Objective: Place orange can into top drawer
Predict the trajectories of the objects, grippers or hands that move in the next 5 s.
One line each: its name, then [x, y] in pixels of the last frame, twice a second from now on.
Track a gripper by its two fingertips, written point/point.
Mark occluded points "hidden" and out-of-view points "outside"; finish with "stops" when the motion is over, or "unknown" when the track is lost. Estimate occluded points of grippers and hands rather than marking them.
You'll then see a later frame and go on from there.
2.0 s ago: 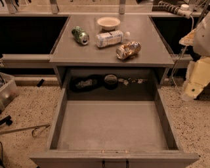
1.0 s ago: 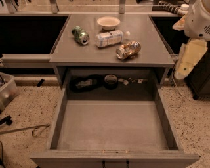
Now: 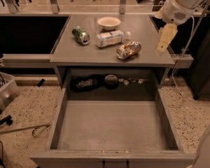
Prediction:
orange can: [129, 51] [129, 51] [129, 51] [129, 51] [129, 51] [129, 51] [129, 51] [128, 50] [128, 48] [133, 44] [139, 41]
robot gripper: [158, 53]/[155, 16] [152, 54]/[149, 18] [143, 54]/[140, 20] [137, 57]/[133, 24] [134, 59]/[129, 27] [133, 60]/[127, 31] [133, 60]/[127, 34] [131, 57]/[126, 40] [129, 54]/[127, 41] [133, 51]/[130, 36] [139, 50]/[138, 33]

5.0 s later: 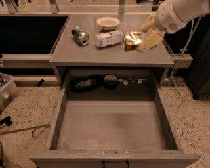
orange can: [139, 41] [142, 63] [146, 72] [135, 81] [124, 90] [114, 98] [109, 100] [113, 109] [116, 112] [117, 114] [116, 115]
robot gripper: [139, 50]/[138, 33] [143, 71]/[140, 53] [147, 80]/[144, 63] [136, 89]/[134, 73] [124, 97]/[124, 84] [114, 104]/[115, 92] [109, 107]/[111, 95] [112, 115]/[114, 103] [115, 119]/[117, 106] [116, 121]/[120, 106] [116, 123]/[123, 102]

